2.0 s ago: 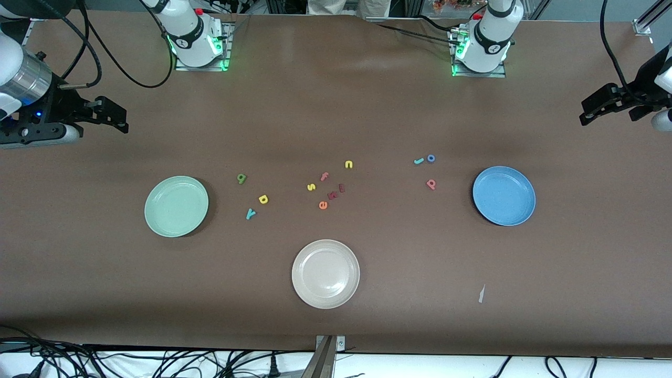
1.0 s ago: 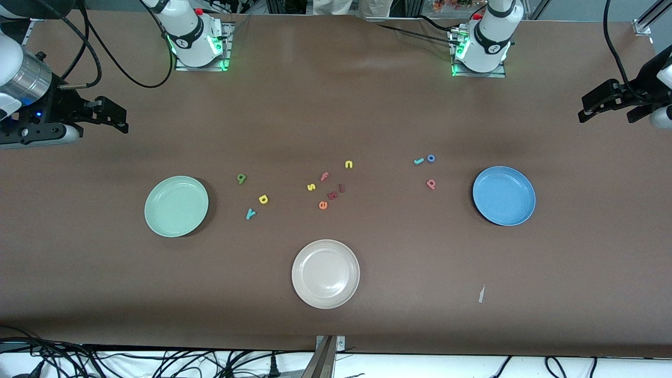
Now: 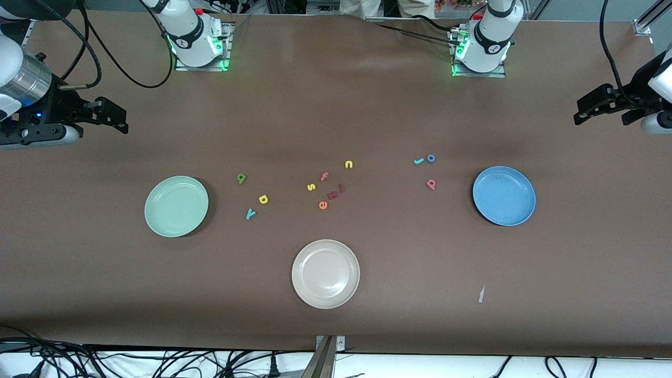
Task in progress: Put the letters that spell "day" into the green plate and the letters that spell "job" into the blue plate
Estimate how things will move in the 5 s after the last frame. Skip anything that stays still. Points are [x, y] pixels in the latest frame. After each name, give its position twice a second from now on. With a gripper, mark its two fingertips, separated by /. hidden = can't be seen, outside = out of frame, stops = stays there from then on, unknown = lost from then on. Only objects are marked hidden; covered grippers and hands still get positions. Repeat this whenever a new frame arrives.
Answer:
robot's left gripper: [577, 120]/[621, 120] [581, 121]/[625, 120] [581, 122]/[625, 121] [579, 125]/[623, 125] [579, 126]/[622, 125] [582, 130]/[626, 129] [582, 131]/[626, 130] [583, 131]/[627, 130] [581, 131]/[625, 130] [567, 141]/[608, 138] [525, 157]/[560, 151]
robot's right gripper: [84, 134]/[125, 130] [84, 134]/[125, 130] [84, 134]/[125, 130] [85, 134]/[125, 130] [86, 135]/[126, 131] [86, 135]/[127, 131] [86, 135]/[127, 131] [86, 135]/[127, 131] [87, 135]/[128, 131] [89, 135]/[130, 131] [102, 141]/[141, 136]

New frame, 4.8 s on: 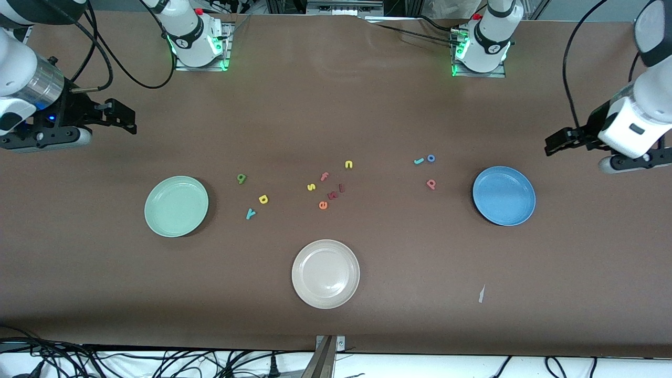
robot's left gripper: [546, 152]/[583, 146] [497, 164]/[528, 155] [466, 169]/[492, 157] [449, 170]/[472, 156] [438, 180]/[458, 166] [429, 181]/[448, 165] [428, 183]/[445, 167] [426, 187]/[441, 172] [426, 189]/[440, 174] stops
robot's right gripper: [94, 135]/[134, 131] [126, 156]/[164, 151] [171, 169]/[206, 164] [198, 183]/[231, 178] [211, 188]/[241, 187] [218, 181]/[245, 187] [222, 175]/[246, 184] [233, 174]/[256, 183] [235, 175]/[255, 182] stops

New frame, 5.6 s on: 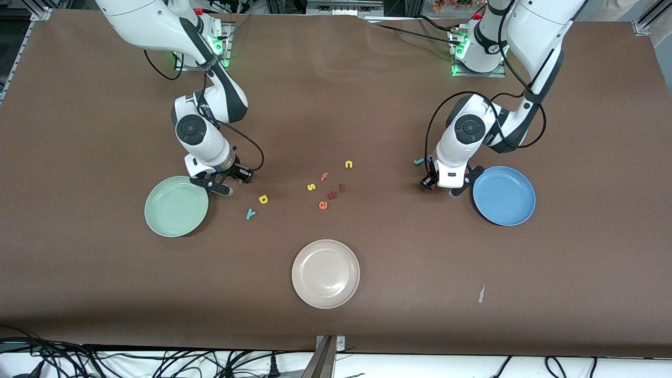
green letter: [242, 178] [242, 178] [242, 178] [236, 180] [203, 188] hidden hidden hidden [184, 195] stops
red letter b: [430, 184] [430, 184] [430, 184] [430, 184] hidden hidden hidden hidden hidden [500, 200] hidden
robot's left gripper: [425, 187]/[437, 176] [425, 188]/[435, 178] [425, 188]/[433, 180] [427, 187]/[433, 182] [439, 194]/[444, 188] [475, 208]/[481, 201] [499, 207]/[505, 201] [499, 201]/[506, 194] [499, 206]/[513, 190] [503, 210]/[517, 191] [471, 202]/[483, 182]
robot's right gripper: [235, 177]/[247, 181] [235, 177]/[245, 181] [236, 178]/[243, 180] [234, 179]/[241, 181] [195, 189]/[203, 190] [172, 194]/[191, 194] [190, 199]/[210, 200] [235, 200]/[254, 205] [245, 202]/[263, 207] [246, 203]/[264, 209] [242, 207]/[260, 213]

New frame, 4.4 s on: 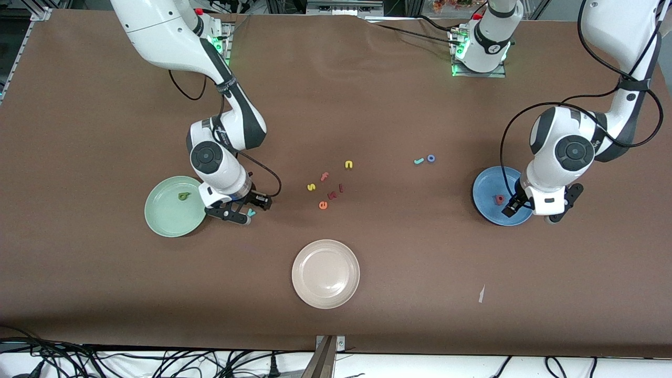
teal letter y: [250, 213] [250, 213] [250, 213] [250, 213] [241, 212] [225, 210] [201, 201] [192, 195] stops
robot's left gripper: [506, 210]/[521, 192] [479, 206]/[492, 186] [456, 190]/[468, 171] [436, 175]/[447, 156] [427, 167]/[438, 149] [428, 167]/[437, 151] [430, 163]/[435, 153] [429, 162]/[433, 155] [433, 166]/[436, 159] [468, 184]/[471, 177] [497, 190]/[499, 184]
robot's right gripper: [246, 202]/[265, 208] [242, 207]/[259, 213] [242, 209]/[260, 214] [241, 211]/[255, 215] [245, 213]/[253, 215] [233, 209]/[241, 210] [180, 194]/[189, 195] [175, 191]/[199, 194] [235, 187]/[257, 193] [247, 189]/[268, 199] [252, 189]/[272, 199]

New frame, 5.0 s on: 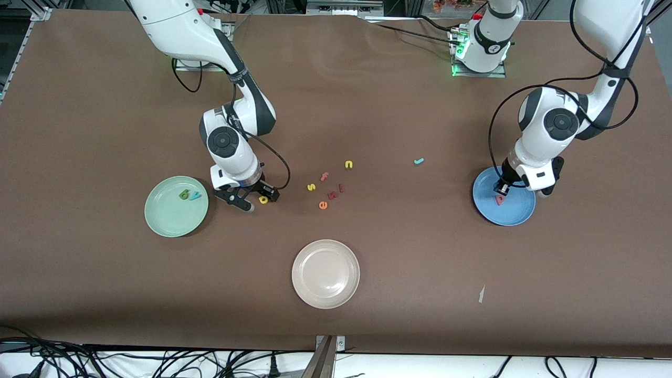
yellow letter: [264, 198] [264, 198] [263, 199] [255, 200] [248, 201] [232, 202] [192, 204] [180, 203] stops
robot's left gripper: [496, 190]/[499, 184] [485, 194]/[494, 179] [457, 191]/[464, 174] [439, 178]/[443, 160] [429, 170]/[430, 152] [422, 172]/[422, 154] [417, 168]/[417, 153] [416, 166]/[416, 155] [416, 163]/[416, 159] [427, 173]/[426, 168] [460, 185]/[460, 181]
robot's right gripper: [252, 189]/[272, 199] [252, 193]/[269, 202] [254, 195]/[268, 202] [258, 197]/[267, 202] [260, 198]/[267, 202] [231, 201]/[239, 204] [176, 201]/[185, 202] [167, 199]/[188, 202] [167, 198]/[191, 200] [140, 170]/[171, 170] [106, 147]/[145, 146]

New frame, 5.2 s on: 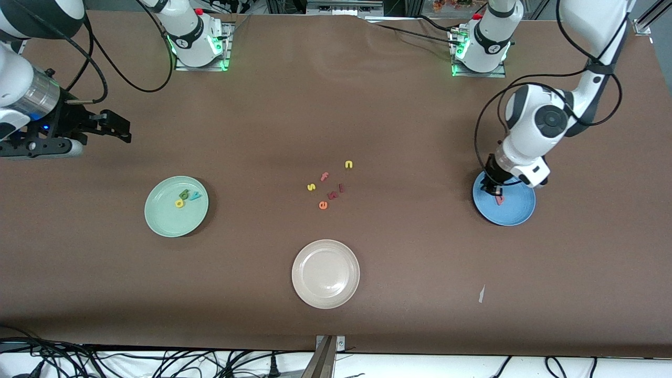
robot's left gripper: [483, 189]/[483, 185] [504, 188]/[504, 184] [507, 193]/[508, 180] [519, 206]/[521, 180] [523, 199]/[541, 174] [536, 182]/[567, 165] [544, 151]/[582, 147] [554, 139]/[593, 137] [556, 137]/[596, 137] [568, 140]/[612, 141] [568, 140]/[611, 142]
robot's right gripper: [88, 141]/[128, 139] [89, 138]/[129, 135] [81, 130]/[122, 128] [78, 131]/[119, 129] stops

